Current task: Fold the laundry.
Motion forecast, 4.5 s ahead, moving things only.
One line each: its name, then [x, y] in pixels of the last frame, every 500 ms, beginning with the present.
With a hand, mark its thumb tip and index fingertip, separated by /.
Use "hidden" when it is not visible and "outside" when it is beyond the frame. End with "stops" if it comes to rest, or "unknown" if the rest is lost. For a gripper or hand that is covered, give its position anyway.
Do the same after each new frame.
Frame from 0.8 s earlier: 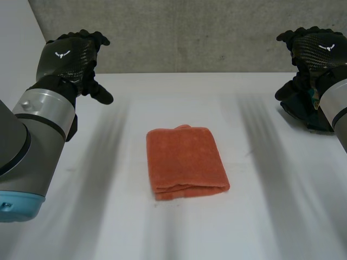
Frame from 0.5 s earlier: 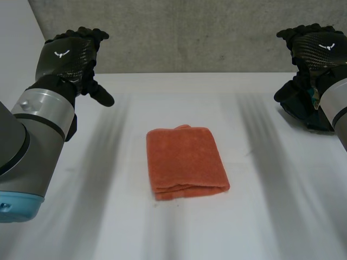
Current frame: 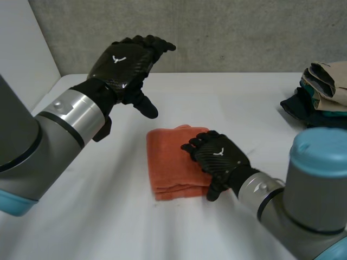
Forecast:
folded orange towel: [185, 162] [185, 162] [184, 162] [185, 156] [225, 106] [299, 58] [330, 69] [331, 72] [333, 76] [333, 79]
left robot hand: [154, 115]/[173, 48] [175, 121]/[201, 58] [190, 131]/[226, 68] [202, 137]/[246, 74] [202, 132]/[248, 65] [205, 127]/[253, 54] [210, 125]/[262, 48] [215, 122]/[270, 40] [219, 119]/[278, 32] [222, 118]/[283, 27]
right robot hand: [211, 198]/[182, 147] [202, 201]/[179, 154] [198, 194]/[176, 149] [197, 180]/[176, 140] [239, 114]/[221, 88] [293, 54]/[277, 28] outside outside outside outside

